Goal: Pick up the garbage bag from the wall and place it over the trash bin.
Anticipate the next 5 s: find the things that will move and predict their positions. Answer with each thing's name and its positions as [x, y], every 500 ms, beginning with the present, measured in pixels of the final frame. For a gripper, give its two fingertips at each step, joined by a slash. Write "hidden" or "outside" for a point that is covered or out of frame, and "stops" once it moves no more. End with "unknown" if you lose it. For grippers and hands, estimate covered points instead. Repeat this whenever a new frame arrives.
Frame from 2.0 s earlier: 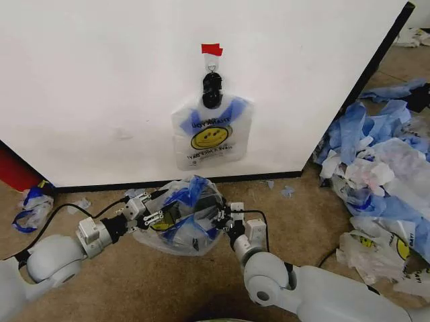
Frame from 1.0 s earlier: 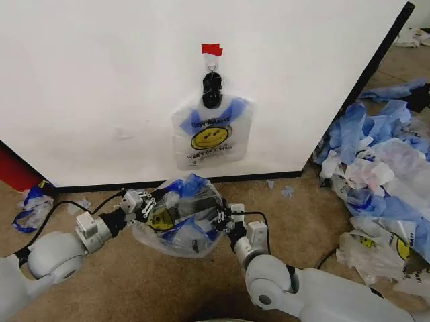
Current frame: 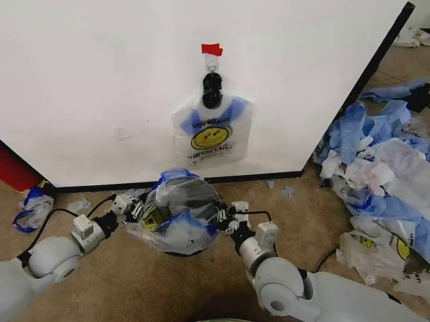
translucent smiley plastic bag with blue handles: [178, 213] [182, 210] [185, 209] [187, 208] [190, 208] [193, 209] [197, 209] [202, 209] [206, 208] [211, 208] [211, 208]
round dark trash bin: [187, 217] [187, 210] [190, 209] [192, 208] [196, 208] [200, 209] [204, 209] [208, 210] [212, 210] [217, 209] [217, 208]
robot's left gripper: [153, 191]/[154, 191] [156, 196]/[156, 196] [158, 198]/[159, 199] [152, 191]/[161, 198] [140, 183]/[160, 199] [135, 175]/[156, 192] [143, 164]/[166, 180] [179, 192]/[198, 212] [177, 193]/[191, 210] [163, 150]/[177, 160] [177, 180]/[180, 194]
robot's right gripper: [216, 202]/[215, 202] [218, 195]/[218, 195] [221, 190]/[220, 190] [223, 192]/[223, 192] [225, 194]/[224, 194] [227, 196]/[226, 196] [235, 196]/[235, 196] [245, 196]/[244, 196] [241, 199]/[241, 199] [248, 197]/[247, 197] [252, 198]/[252, 198]

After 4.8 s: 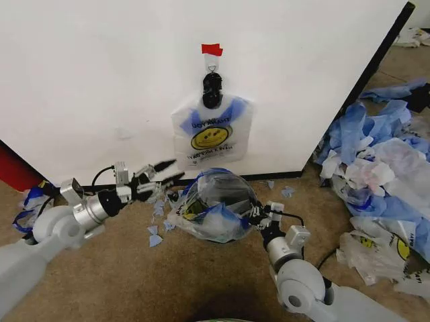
translucent smiley plastic bag with blue handles: [214, 207] [207, 208] [199, 208] [190, 209] [185, 210] [183, 211] [183, 210] [190, 203] [197, 196] [201, 191] [202, 190]
round dark trash bin: [220, 208] [212, 208] [203, 209] [193, 210] [188, 211] [186, 211] [186, 211] [195, 202] [204, 193] [210, 187] [210, 185]
robot's left gripper: [175, 162]/[182, 174] [180, 188]/[183, 205] [184, 197]/[189, 210] [179, 217]/[183, 230] [173, 214]/[177, 227] [169, 218]/[172, 230] [172, 220]/[174, 225] [177, 215]/[177, 215] [186, 214]/[187, 214] [189, 223]/[190, 224] [192, 231]/[192, 231]
robot's right gripper: [252, 198]/[251, 198] [250, 198]/[250, 198] [233, 201]/[233, 201] [224, 196]/[224, 196] [216, 197]/[216, 197] [217, 196]/[217, 196] [217, 195]/[217, 195] [223, 190]/[223, 190] [236, 184]/[236, 184] [241, 180]/[240, 180] [240, 177]/[240, 176]

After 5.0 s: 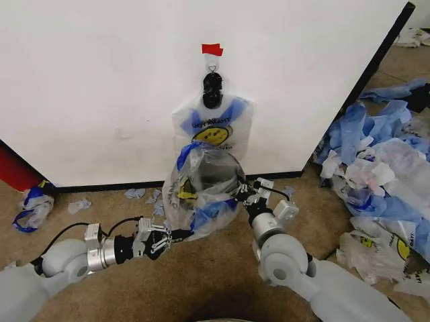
translucent smiley plastic bag with blue handles: [202, 190] [195, 195] [191, 199] [191, 201] [195, 205] [200, 207] [203, 208] [207, 209] [209, 216] [205, 228] [201, 223]
round dark trash bin: [210, 185] [204, 189] [200, 193] [201, 197] [206, 202] [209, 204] [212, 204] [215, 206] [215, 214] [209, 224] [205, 220]
robot's left gripper: [192, 231]/[192, 231] [190, 233]/[190, 234] [184, 236]/[184, 237] [178, 234]/[178, 234] [178, 236]/[178, 236] [174, 242]/[178, 255] [169, 238]/[176, 260] [166, 240]/[173, 262] [157, 216]/[165, 236] [157, 202]/[166, 219] [157, 181]/[169, 192]
robot's right gripper: [240, 177]/[240, 176] [233, 183]/[233, 183] [231, 187]/[231, 187] [231, 192]/[230, 192] [236, 197]/[236, 197] [242, 197]/[241, 196] [242, 197]/[242, 197] [247, 197]/[246, 197] [245, 204]/[245, 204] [239, 214]/[239, 214] [234, 209]/[234, 209]

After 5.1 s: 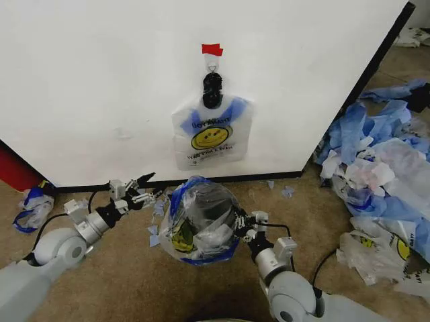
translucent smiley plastic bag with blue handles: [200, 221] [202, 218] [204, 214] [205, 213] [203, 213] [196, 216] [193, 218] stops
round dark trash bin: [205, 219] [207, 215] [210, 212] [211, 211] [207, 211] [201, 214] [199, 216] stops
robot's left gripper: [155, 176]/[168, 186] [142, 177]/[153, 180] [91, 193]/[101, 181] [133, 175]/[148, 172] [167, 188]/[170, 188] [176, 197]/[176, 197] [174, 197]/[174, 197] [172, 197]/[172, 197] [171, 197]/[171, 197] [169, 193]/[169, 193] [163, 192]/[163, 192]
robot's right gripper: [234, 207]/[234, 207] [240, 203]/[239, 203] [240, 200]/[240, 200] [241, 199]/[241, 199] [239, 198]/[239, 198] [233, 202]/[233, 202] [228, 203]/[228, 203] stops

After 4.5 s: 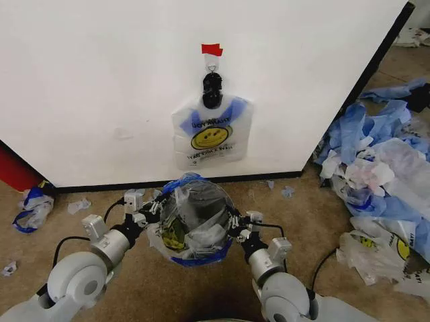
translucent smiley plastic bag with blue handles: [191, 221] [192, 221] [193, 221] [193, 221] [195, 220] [198, 221] [201, 225] [198, 232] [194, 239] stops
round dark trash bin: [198, 217] [197, 215] [196, 213] [195, 211] [197, 212] [200, 214] [202, 219] [200, 225] [197, 231] stops
robot's left gripper: [169, 193]/[169, 193] [163, 192]/[163, 192] [161, 195]/[161, 195] [162, 200]/[162, 200] [160, 205]/[160, 205] [138, 196]/[143, 196] [134, 189]/[153, 190] [138, 190]/[160, 192] [137, 190]/[160, 192] [146, 191]/[168, 195] [157, 191]/[182, 200]
robot's right gripper: [229, 206]/[229, 206] [229, 206]/[229, 206] [229, 202]/[229, 202] [229, 201]/[229, 201] [230, 201]/[230, 201] [233, 201]/[233, 201] [241, 208]/[240, 208] [228, 219]/[228, 219] [227, 223]/[227, 223] stops

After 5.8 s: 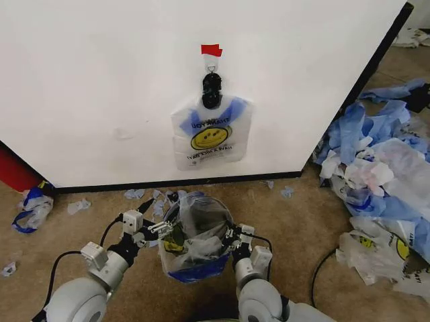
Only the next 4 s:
translucent smiley plastic bag with blue handles: [196, 237] [194, 238] [193, 239] [192, 241] [181, 244] stops
round dark trash bin: [198, 231] [198, 232] [196, 233] [195, 234] [185, 236] stops
robot's left gripper: [153, 199]/[177, 207] [152, 199]/[175, 207] [157, 200]/[180, 207] [175, 207]/[184, 209] [168, 221]/[168, 221] [175, 234]/[175, 234] [182, 228]/[182, 228] [192, 235]/[192, 235] [193, 238]/[193, 238]
robot's right gripper: [228, 223]/[228, 223] [227, 223]/[227, 223] [226, 223]/[226, 223] [226, 224]/[226, 224] [211, 226]/[211, 226] stops

